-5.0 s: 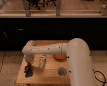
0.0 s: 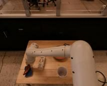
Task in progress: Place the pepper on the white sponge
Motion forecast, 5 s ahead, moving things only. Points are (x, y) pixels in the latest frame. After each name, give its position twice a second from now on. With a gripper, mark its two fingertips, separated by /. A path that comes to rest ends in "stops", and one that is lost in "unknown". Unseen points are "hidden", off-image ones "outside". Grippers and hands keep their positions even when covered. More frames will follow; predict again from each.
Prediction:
dark red pepper: (27, 70) (27, 70) (27, 70) (27, 70) (27, 71) (27, 71) (27, 71) (26, 71) stops

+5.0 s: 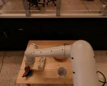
dark red pepper: (26, 72) (26, 72) (26, 73) (25, 73) (25, 73) (25, 74) (24, 74) (24, 74) (24, 75) (23, 75) (23, 75)
robot's right gripper: (29, 67)/(27, 67) (28, 68)/(27, 67) (28, 69)/(26, 68) (27, 69)/(26, 68) (26, 70)/(25, 69) (26, 70)/(24, 70) stops

